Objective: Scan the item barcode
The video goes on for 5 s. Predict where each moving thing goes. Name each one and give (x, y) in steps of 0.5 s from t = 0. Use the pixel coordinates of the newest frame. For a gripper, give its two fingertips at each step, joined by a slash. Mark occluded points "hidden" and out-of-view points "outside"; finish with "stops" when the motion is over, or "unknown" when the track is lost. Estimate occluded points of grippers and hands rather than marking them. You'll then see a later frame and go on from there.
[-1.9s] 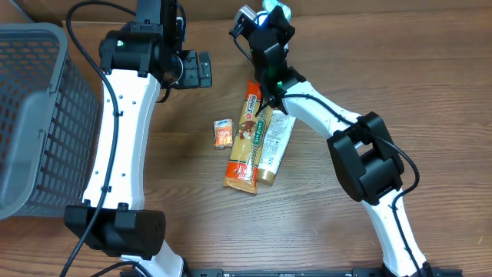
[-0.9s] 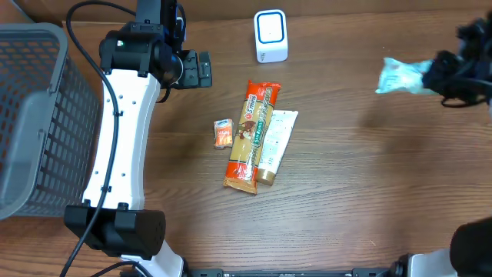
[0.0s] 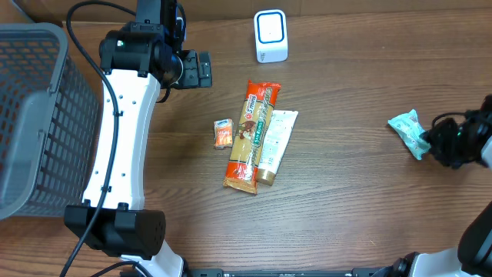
white tube with gold cap: (276, 146) (276, 146) (276, 146) (284, 144) (294, 142) (306, 133) (312, 126) (311, 124) (311, 124) (309, 124) (294, 102)
right gripper: (421, 136)/(430, 151) (345, 139)/(359, 150) (268, 141)/(287, 149) (261, 146)/(283, 156) (271, 152)/(296, 165) (303, 122)/(325, 136) (322, 100)/(342, 115) (319, 105)/(337, 123) (300, 127)/(313, 141) (302, 128)/(312, 136) (290, 113)/(297, 114)

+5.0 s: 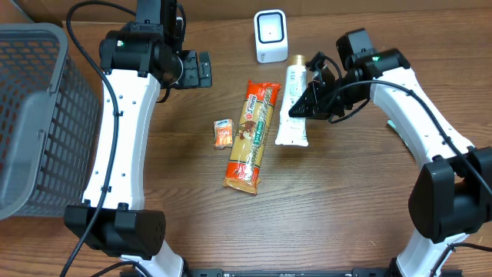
teal wipes packet: (414, 133) hidden (414, 133) (414, 133) (414, 133) (414, 133) (414, 134) (414, 135) (427, 144) (432, 148) (432, 148)
white tube with gold cap: (294, 102) (285, 72) (297, 34) (301, 21) (298, 25) (301, 40) (348, 78) (394, 116) (402, 124) (404, 128) (404, 128)
right gripper: (290, 113)/(297, 114) (281, 84)/(289, 87) (298, 32)/(300, 38) (304, 16)/(303, 22) (301, 25)/(299, 30) (303, 39)/(301, 45) (343, 75)/(347, 84) (384, 110)/(392, 123) (386, 98)/(406, 118) (346, 103)/(366, 120) (277, 120)/(290, 127)

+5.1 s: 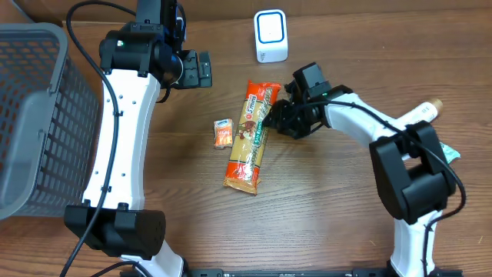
spaghetti pack with red ends: (252, 136) (256, 138) (276, 148) (295, 152) (276, 157) (271, 158) (271, 158) (282, 146) (289, 132) (290, 120) (292, 109)
small orange packet: (223, 133) (223, 133) (223, 133) (223, 133) (223, 133) (223, 133) (223, 133) (220, 138) (219, 142) (218, 144) (217, 147)
right gripper: (263, 123)/(275, 129) (259, 129)/(272, 136) (278, 135)/(284, 140) (288, 146)/(299, 143) (240, 161)/(268, 159) (271, 122)/(300, 121) (243, 175)/(273, 168) (270, 172)/(300, 170) (282, 152)/(312, 158) (272, 134)/(302, 149) (262, 115)/(293, 140)

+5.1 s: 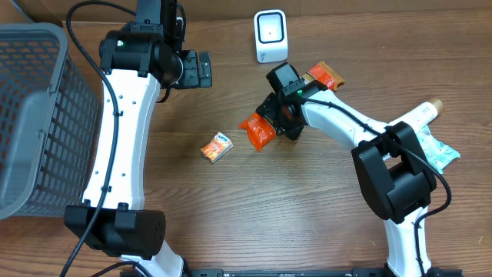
spaghetti pack with red ends: (292, 106) (294, 122) (297, 117) (300, 114) (307, 113) (314, 113) (287, 124) (287, 127) (287, 127) (286, 128) (300, 120)
right gripper: (260, 112)/(291, 138) (284, 144)/(314, 148) (292, 137)/(319, 140) (298, 128)/(323, 134) (302, 132)/(323, 135) (307, 137)/(323, 138) (278, 153)/(294, 149) (276, 144)/(302, 136) (298, 129)/(321, 123) (297, 136)/(313, 132) (304, 132)/(316, 128)

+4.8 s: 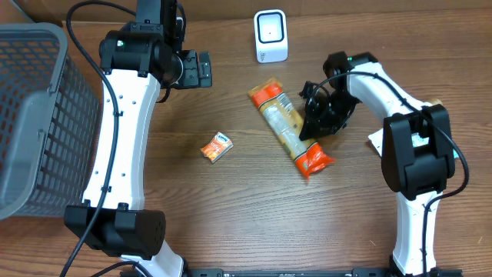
spaghetti pack with red ends: (291, 128) (305, 116) (283, 132) (277, 134) (278, 134) (284, 139) (290, 138) hidden hidden (294, 32) (296, 30)
right gripper: (301, 138)/(314, 134) (301, 131)/(314, 129) (274, 162)/(288, 157) (261, 169)/(284, 163) (264, 159)/(289, 152) (279, 157)/(306, 151) (291, 154)/(310, 150) (295, 69)/(306, 69) (300, 18)/(302, 22) (306, 34)/(300, 40) (308, 32)/(302, 38)

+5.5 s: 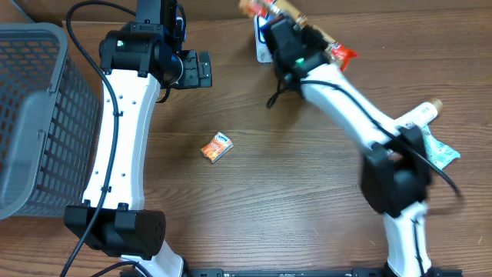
spaghetti pack with red ends: (298, 28) (409, 82) (437, 119) (424, 131) (420, 134) stops
small orange packet: (217, 147) (217, 147) (217, 147) (217, 147) (217, 147) (217, 147) (223, 147) (237, 146) (251, 141) (263, 117) (274, 94)
right gripper: (309, 29)/(303, 36) (399, 92)/(406, 98) (413, 133)/(426, 140) (404, 117)/(427, 134) (338, 85)/(365, 104) (264, 119)/(288, 134) (226, 141)/(245, 150) (242, 144)/(253, 145) (257, 143)/(261, 138) (269, 121)/(273, 120) (281, 100)/(284, 102)

